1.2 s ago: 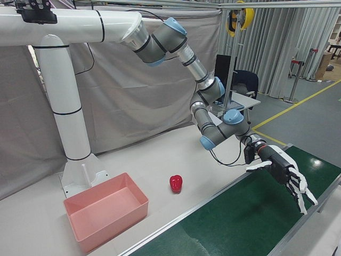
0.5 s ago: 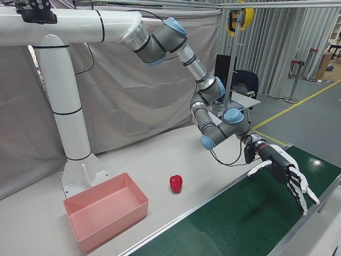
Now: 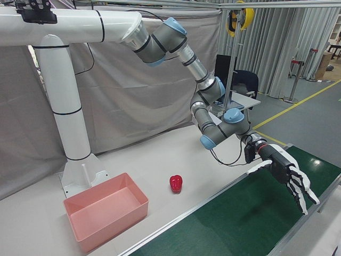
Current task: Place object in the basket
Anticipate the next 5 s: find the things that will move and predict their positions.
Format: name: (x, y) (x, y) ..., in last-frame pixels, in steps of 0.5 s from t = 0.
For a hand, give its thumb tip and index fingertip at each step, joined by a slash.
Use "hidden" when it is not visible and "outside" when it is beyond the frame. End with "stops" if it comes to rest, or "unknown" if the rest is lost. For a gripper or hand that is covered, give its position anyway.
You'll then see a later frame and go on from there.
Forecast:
five-fingered robot hand: (248, 173)/(307, 190) (248, 171)/(307, 189) (248, 170)/(307, 188) (248, 169)/(307, 187) (244, 165)/(306, 188) (245, 162)/(308, 186) (247, 160)/(310, 183) (248, 157)/(311, 180) (249, 155)/(312, 179) (250, 154)/(312, 176) (250, 153)/(313, 175)

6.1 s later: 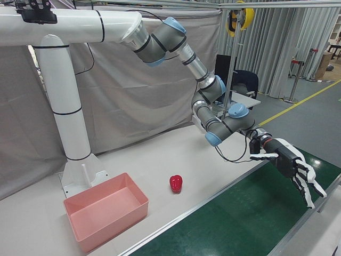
red plush toy: hidden hidden hidden hidden hidden (147, 255) (153, 254) (159, 253) (166, 252) (173, 250) (180, 247)
five-fingered robot hand: (250, 157)/(311, 182) (250, 158)/(311, 182) (250, 158)/(311, 182) (250, 158)/(311, 182) (252, 160)/(312, 185) (253, 162)/(313, 187) (253, 164)/(312, 189) (252, 166)/(311, 191) stops

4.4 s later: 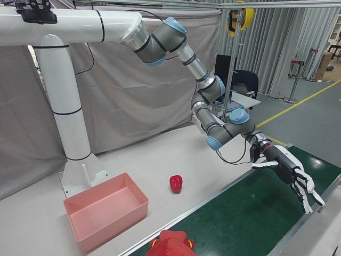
red plush toy: (172, 250) (178, 248) (185, 245) (192, 242) (199, 238) (206, 235) (212, 231) (218, 227) (224, 223) (229, 219) (234, 216)
five-fingered robot hand: (252, 167)/(310, 193) (252, 167)/(310, 193) (252, 166)/(310, 193) (252, 166)/(310, 193) (251, 167)/(309, 192) (250, 167)/(308, 191) (245, 165)/(302, 188) (239, 163)/(296, 185) (234, 167)/(288, 190) (229, 172)/(281, 196) (226, 178)/(275, 204)

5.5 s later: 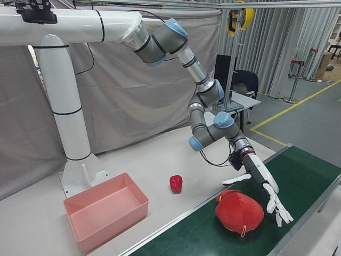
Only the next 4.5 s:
red plush toy: (239, 212) (242, 208) (245, 204) (234, 191) (224, 179) (192, 173) (140, 173) (123, 188) (106, 203) (97, 211)
five-fingered robot hand: (223, 183)/(270, 212) (225, 189)/(259, 208) (227, 194)/(249, 204) (220, 181)/(239, 190) (213, 169)/(229, 176) (186, 161)/(196, 171) (137, 160)/(140, 173) (128, 158)/(128, 182) (119, 157)/(116, 190) (115, 156)/(110, 195)

